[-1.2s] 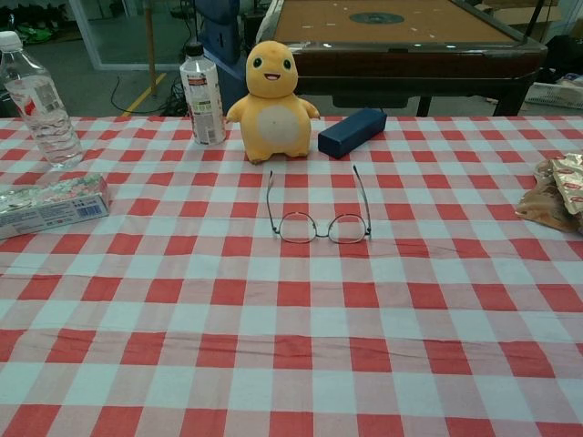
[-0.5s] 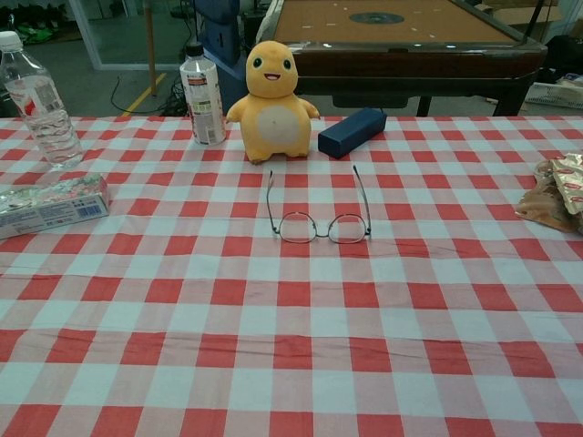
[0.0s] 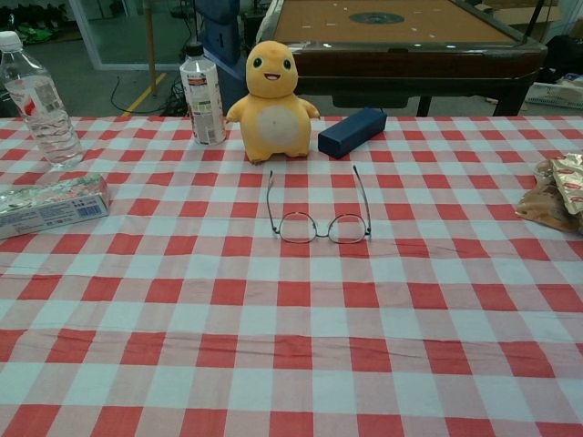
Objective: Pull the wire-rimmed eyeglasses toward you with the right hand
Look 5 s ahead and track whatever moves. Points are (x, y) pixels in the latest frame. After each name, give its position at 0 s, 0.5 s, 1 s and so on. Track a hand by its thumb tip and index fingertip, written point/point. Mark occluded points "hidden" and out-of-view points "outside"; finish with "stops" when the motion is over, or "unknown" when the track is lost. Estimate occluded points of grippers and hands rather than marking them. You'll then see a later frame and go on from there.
wire-rimmed eyeglasses: (321, 217) (321, 217) (321, 217) (321, 225) (321, 236) (321, 237) (321, 237) (321, 237) (320, 238) (317, 245) (313, 251)
right robot hand: outside (481, 160)/(428, 130) (398, 207)/(350, 187) (382, 238)/(335, 218) (382, 265)/(330, 245) (413, 250)/(349, 220) (535, 211)/(448, 166) (509, 208)/(436, 170) (438, 220)/(374, 185) (389, 249)/(331, 216) (361, 267)/(308, 239)

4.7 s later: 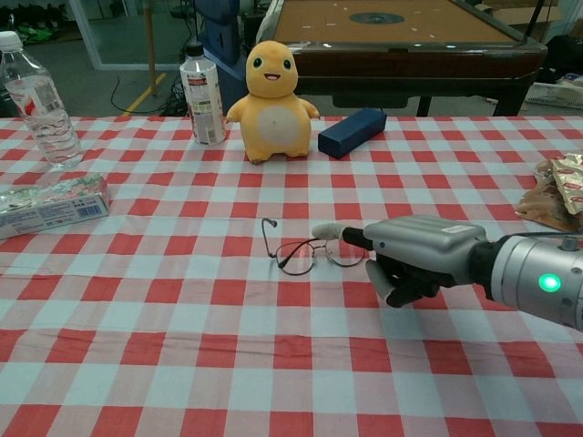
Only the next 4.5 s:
right robot hand: (369, 262)/(313, 232) (353, 271)/(303, 245) (353, 259)/(300, 235) (329, 269)/(257, 242) (303, 253)/(239, 224) (320, 247)/(264, 221) (348, 251)/(299, 229) (354, 260)/(309, 236) (355, 262)/(311, 238) (411, 205)/(359, 177)

